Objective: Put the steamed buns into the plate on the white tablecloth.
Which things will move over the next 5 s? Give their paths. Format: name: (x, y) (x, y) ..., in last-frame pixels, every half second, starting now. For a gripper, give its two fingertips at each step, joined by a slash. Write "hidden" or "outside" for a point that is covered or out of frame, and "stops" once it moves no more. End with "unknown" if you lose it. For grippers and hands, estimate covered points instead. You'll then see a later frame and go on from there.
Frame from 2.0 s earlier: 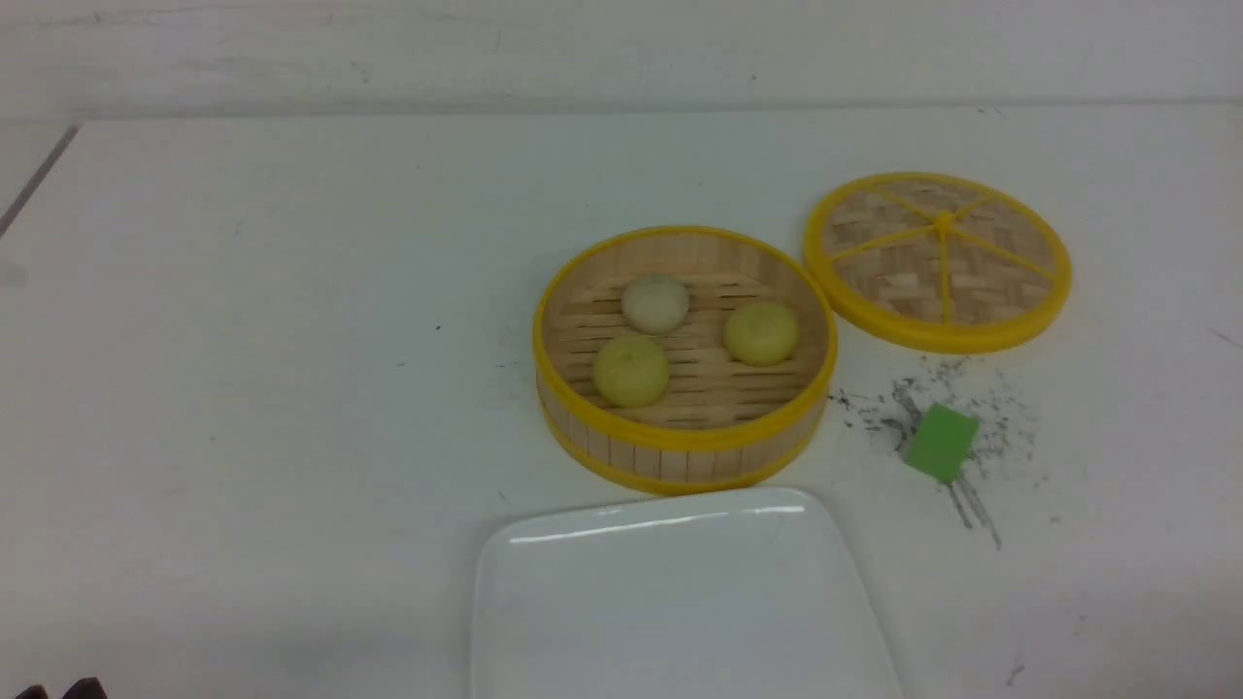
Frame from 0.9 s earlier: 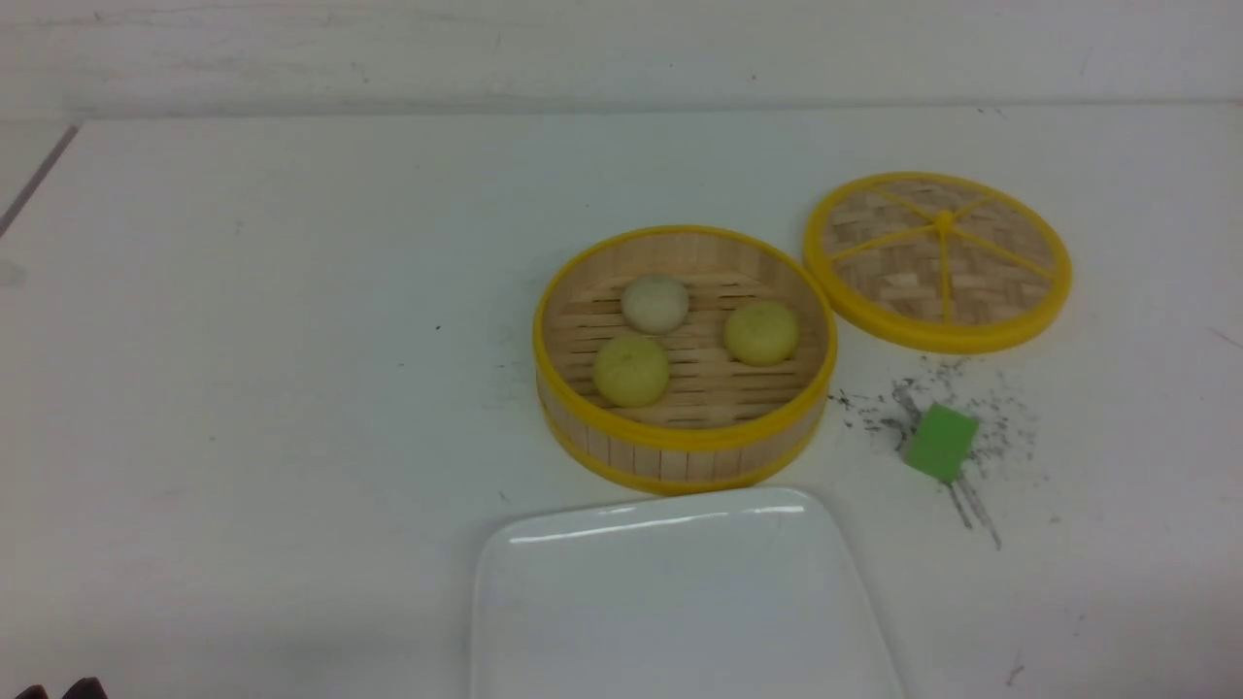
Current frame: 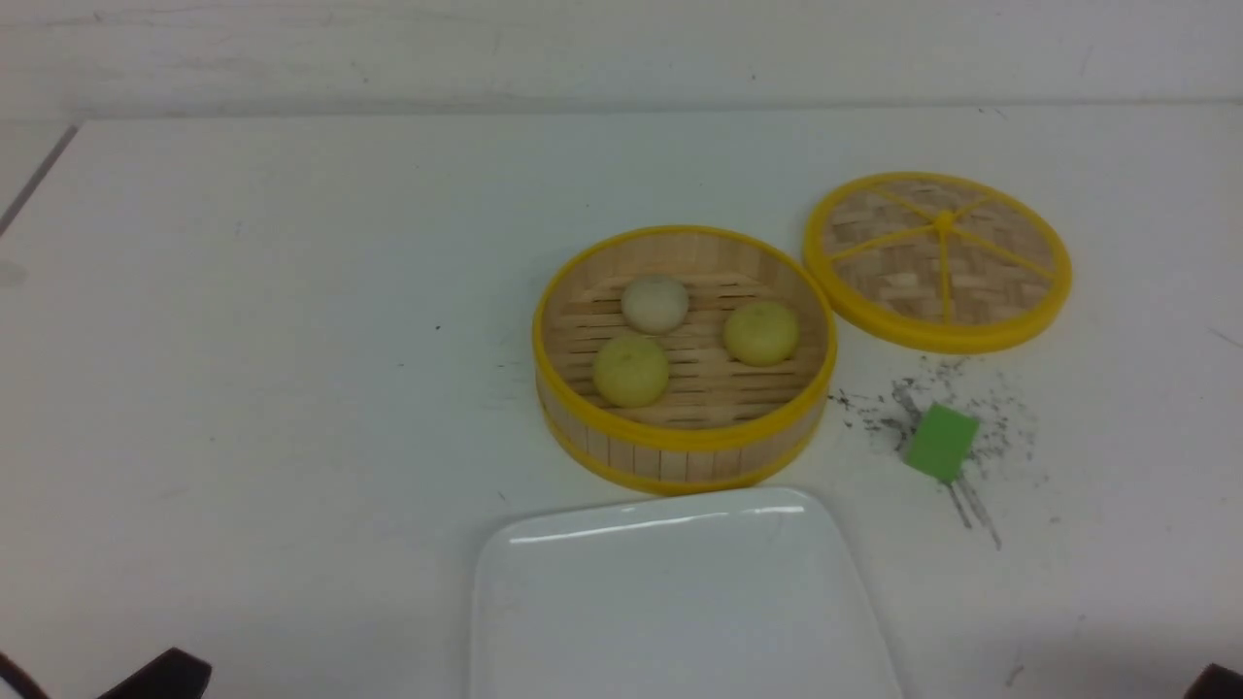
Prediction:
yellow steamed bun: (761, 332) (761, 332) (761, 332) (761, 332) (762, 332) (765, 332) (827, 342) (823, 642) (811, 647) stops
robot's left gripper: outside/(189, 672) (154, 637)/(157, 626) outside outside outside outside outside outside outside (231, 690)/(274, 678) (274, 634)/(313, 619)
robot's right gripper: (1199, 678)/(1219, 689) outside outside (896, 501)/(909, 498) (755, 301)/(800, 285) (748, 296)/(757, 292) (811, 294)/(816, 292) (789, 595)/(793, 593) (764, 612)/(796, 590) (972, 490)/(997, 466) outside

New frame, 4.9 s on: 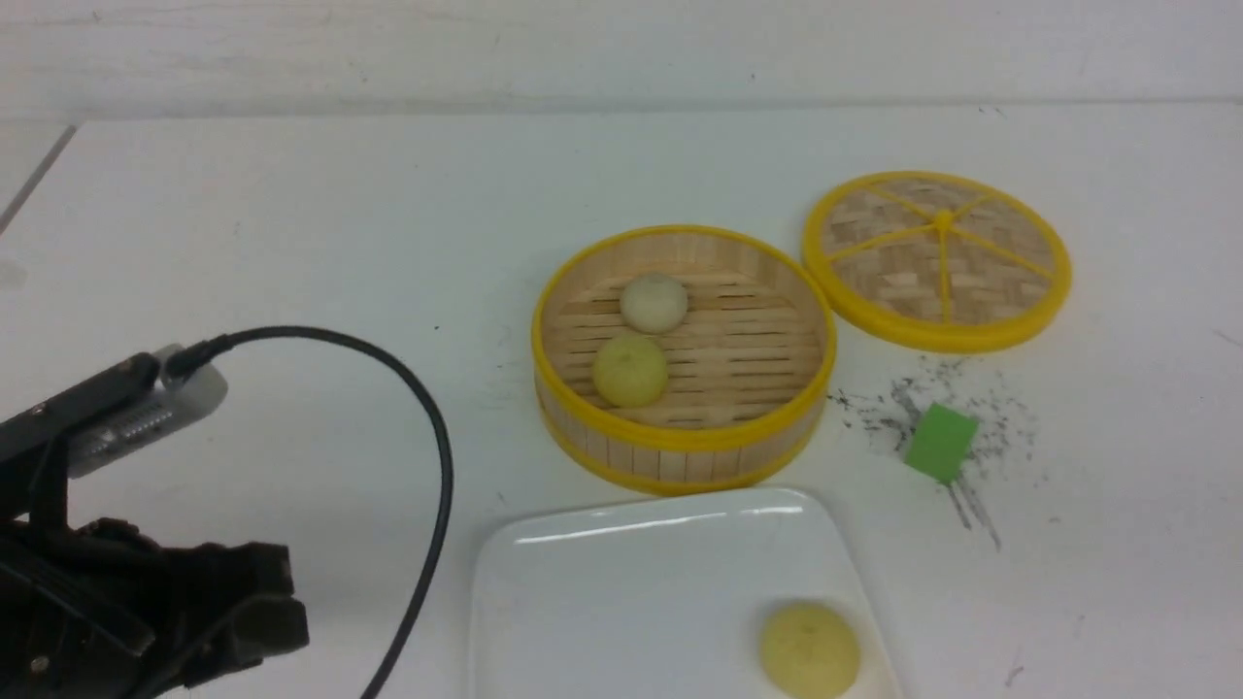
yellow steamed bun: (631, 371) (631, 371) (631, 371) (631, 371) (629, 371) (612, 315) (680, 414) (649, 525) (630, 591) stops
robot's left gripper: (257, 642)/(297, 627) (302, 532)/(303, 532) (513, 475)/(514, 475) (635, 348)/(680, 349) (599, 356)/(654, 362) (613, 302)/(616, 302) (663, 383)/(667, 384) (648, 601)/(656, 604) (628, 569)/(680, 583) (682, 264)/(682, 264) (658, 285)/(695, 287)

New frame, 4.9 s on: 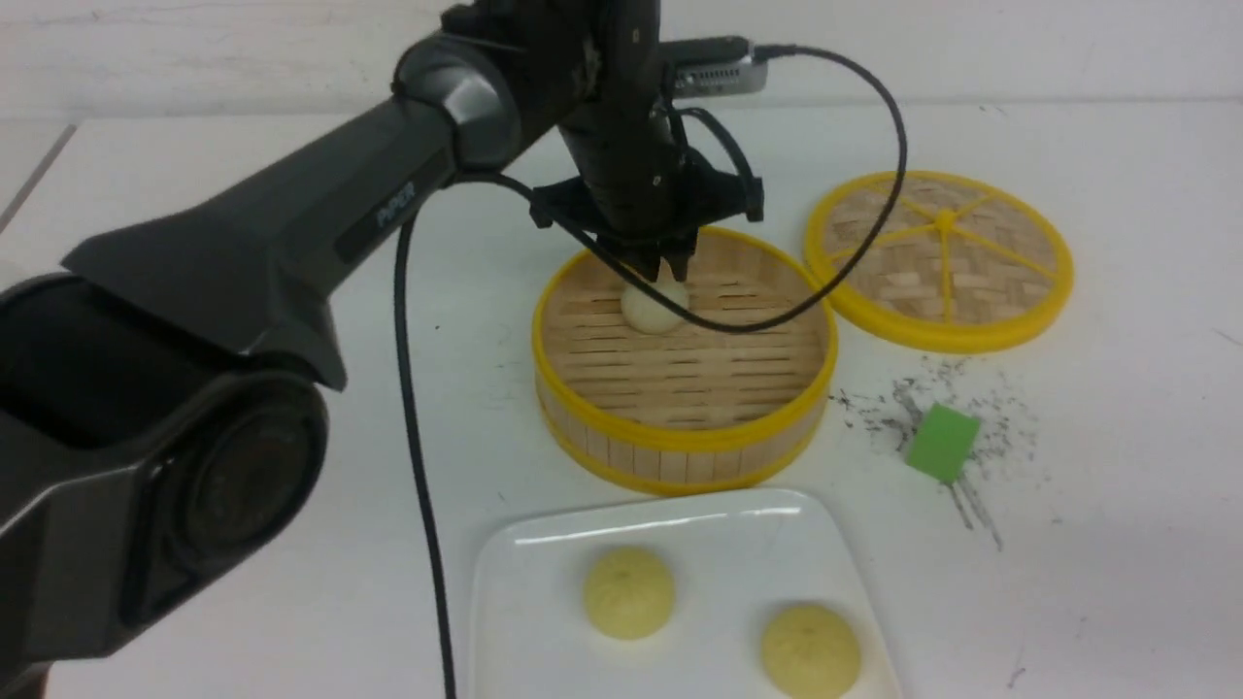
white steamed bun: (655, 303) (645, 216) (635, 128) hidden hidden (579, 697) stops
robot's left gripper: (666, 272)/(691, 272) (640, 304)/(685, 309) (644, 199)/(648, 199) (600, 350)/(605, 350) outside (574, 615)/(667, 640) (570, 579)/(664, 607) (580, 583)/(653, 604) (592, 583)/(592, 584) (584, 581)/(585, 581) (568, 572)/(568, 572)

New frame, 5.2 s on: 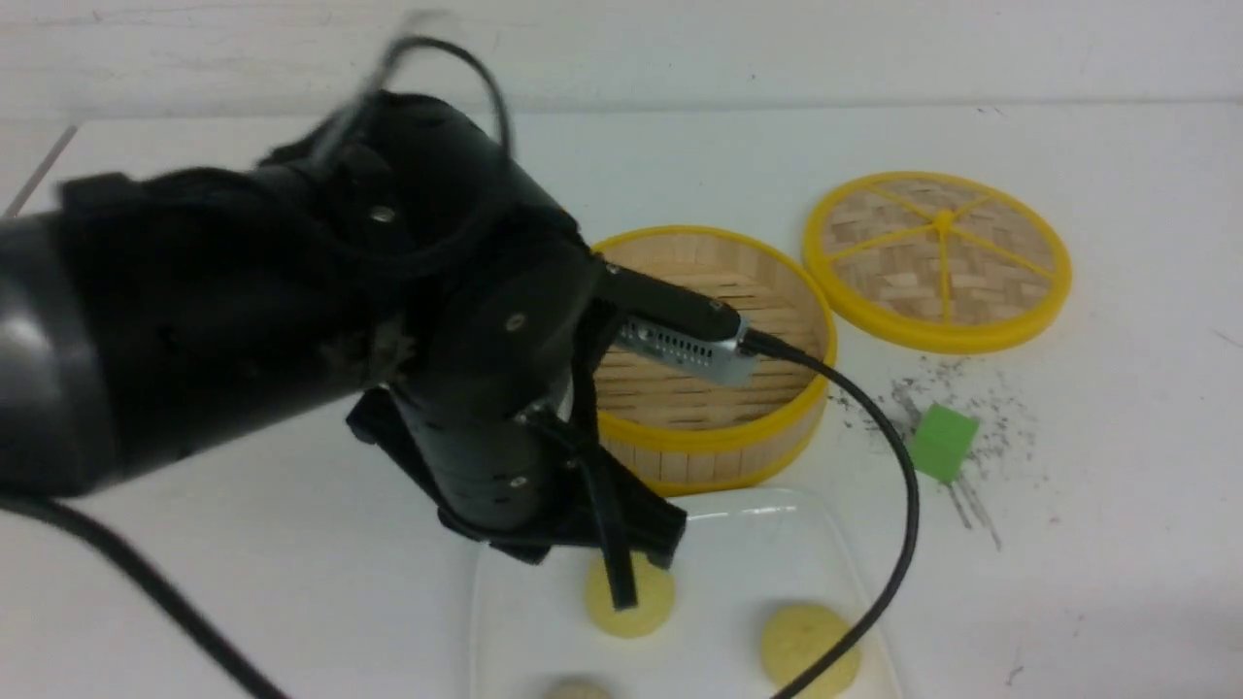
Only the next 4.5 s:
robot's left gripper: (541, 548)/(542, 548) (380, 446)/(381, 446) (263, 634)/(265, 634) (445, 558)/(447, 560) (403, 598)/(406, 600) (121, 601)/(128, 602) outside stops

